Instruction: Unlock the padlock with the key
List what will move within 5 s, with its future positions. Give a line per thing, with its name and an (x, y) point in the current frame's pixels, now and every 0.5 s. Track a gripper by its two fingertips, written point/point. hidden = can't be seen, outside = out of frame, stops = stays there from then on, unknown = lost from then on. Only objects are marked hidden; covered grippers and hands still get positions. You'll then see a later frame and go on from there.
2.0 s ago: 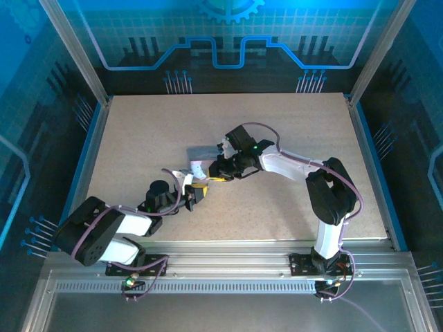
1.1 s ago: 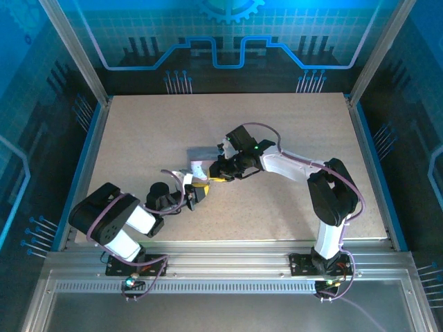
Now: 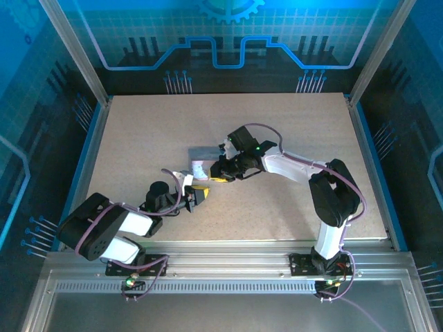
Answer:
small blue padlock: (212, 178) (212, 178) (212, 178) (212, 177) (212, 177) (211, 178) (210, 178) (211, 185) (211, 189) stops
small metal key: (210, 184) (210, 183) (210, 182) (210, 181) (210, 181) (210, 182) (210, 182) (210, 188) (210, 193) stops
robot's right gripper: (211, 178)/(214, 179) (211, 178)/(214, 179) (210, 177)/(213, 178) (211, 177)/(214, 178) (211, 177)/(214, 178) (211, 178)/(213, 179) (210, 178)/(212, 179) (210, 186)/(215, 187) (211, 190)/(223, 193) (208, 184)/(220, 188) (206, 185)/(216, 189)

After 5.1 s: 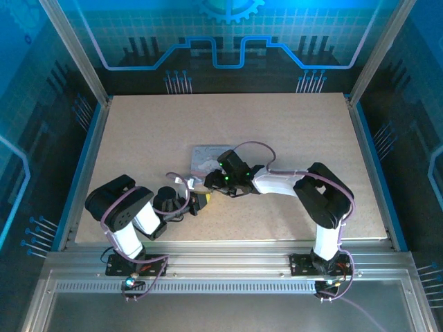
small blue padlock: (210, 189) (211, 189) (213, 191) (214, 190) (215, 190) (215, 190) (214, 189) (213, 188) (213, 189) (217, 191) (222, 190)
small metal key: (210, 193) (210, 193) (212, 194) (213, 195) (214, 195) (214, 194) (213, 194) (212, 193) (212, 194) (215, 195) (220, 195)
robot's left gripper: (209, 195)/(209, 195) (208, 195)/(208, 195) (211, 198)/(211, 198) (205, 191)/(214, 198) (198, 191)/(206, 194) (208, 193)/(213, 195) (212, 194)/(215, 195) (211, 194)/(211, 194) (211, 196)/(211, 196) stops
robot's right gripper: (207, 185)/(214, 188) (209, 185)/(213, 186) (213, 188)/(216, 189) (214, 188)/(217, 189) (214, 187)/(217, 188) (214, 187)/(217, 188) (214, 187)/(217, 188) (212, 183)/(221, 189) (215, 186)/(225, 191) (213, 190)/(222, 194) (216, 191)/(216, 192)

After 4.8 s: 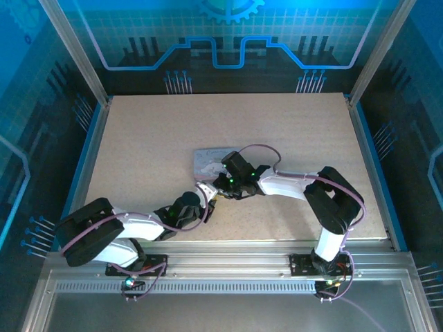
light blue tin box: (217, 166) (221, 164) (227, 164) (230, 164) stops
small blue padlock: (219, 192) (226, 189) (238, 183) (245, 181) (247, 181) (251, 177) (262, 172) hidden hidden hidden (189, 187)
small metal key: (217, 196) (225, 194) (238, 190) (244, 189) (245, 189) (246, 185) hidden hidden (188, 206) (185, 201) (187, 196)
robot's left gripper: (214, 197)/(214, 197) (214, 194)/(218, 198) (211, 193)/(219, 200) (205, 192)/(214, 198) (205, 192)/(213, 198) (205, 193)/(214, 199) (198, 190)/(207, 196) (160, 174)/(180, 175) (126, 185)/(152, 177) (127, 192)/(153, 184) (129, 191)/(155, 184)
robot's right gripper: (214, 191)/(217, 192) (219, 189)/(220, 190) (241, 181)/(242, 182) (246, 182)/(246, 182) (247, 180)/(247, 181) (249, 175)/(250, 176) (261, 169)/(261, 169) (222, 177)/(222, 177) (188, 197)/(188, 197) (180, 194)/(187, 192) (190, 185)/(206, 180)

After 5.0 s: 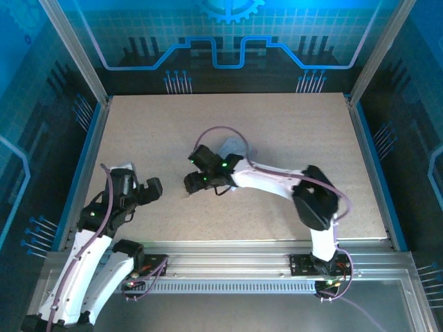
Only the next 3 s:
robot's left gripper: (129, 191)/(155, 184) (140, 191)/(165, 186) (144, 168)/(169, 171) (150, 160)/(174, 165) (150, 156)/(173, 159) (146, 153)/(169, 154) (146, 154)/(170, 155)
robot's right gripper: (191, 185)/(206, 180) (247, 168)/(273, 162) (304, 172)/(329, 178) (300, 162)/(324, 165) (292, 157)/(316, 157) (291, 153)/(315, 153) (291, 153)/(315, 153)

